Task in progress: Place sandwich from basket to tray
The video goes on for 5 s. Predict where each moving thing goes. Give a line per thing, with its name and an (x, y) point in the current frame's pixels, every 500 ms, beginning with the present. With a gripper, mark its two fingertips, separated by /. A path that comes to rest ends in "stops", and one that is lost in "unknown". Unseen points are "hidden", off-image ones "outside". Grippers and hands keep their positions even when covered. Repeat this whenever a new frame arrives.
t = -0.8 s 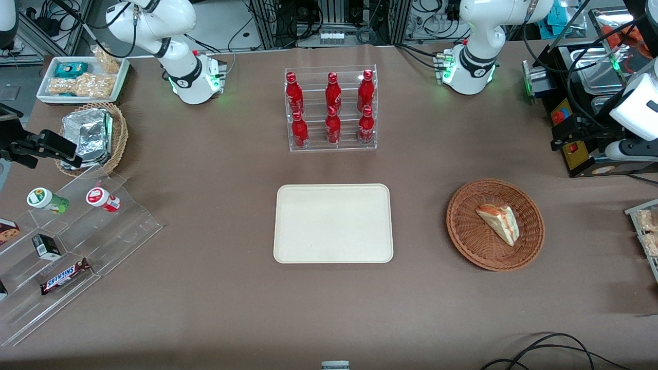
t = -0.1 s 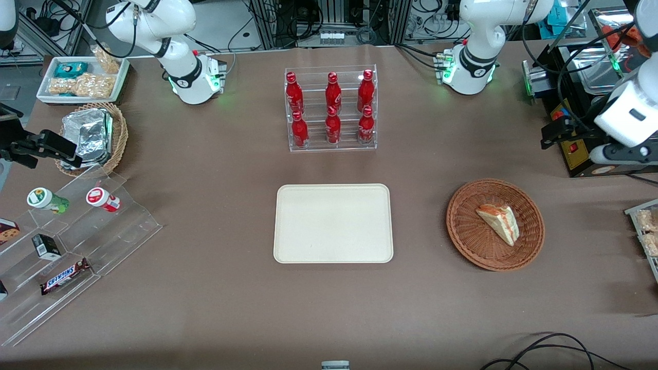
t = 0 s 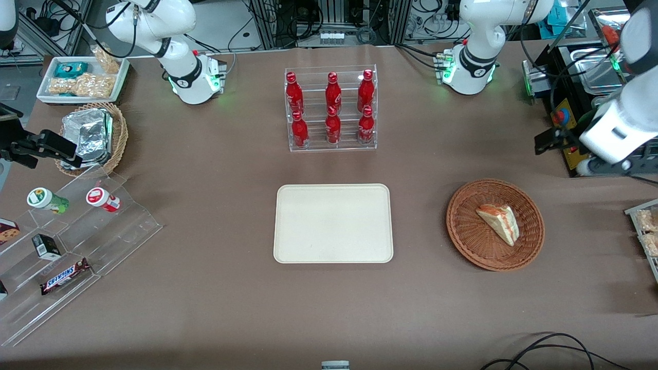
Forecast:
triangular sandwich: (499, 222) (499, 222) (499, 222) (504, 217) (466, 217) (382, 225) (338, 223) (335, 228) stops
gripper: (539, 150)/(579, 150) (507, 193)/(540, 188) (496, 226)/(512, 205) (496, 218)/(503, 208) (471, 209)/(476, 206) (382, 215)/(386, 214) (338, 214)/(342, 214) (331, 217)/(342, 216) (333, 209)/(364, 203) (402, 212)/(433, 200) (464, 192)/(499, 183)

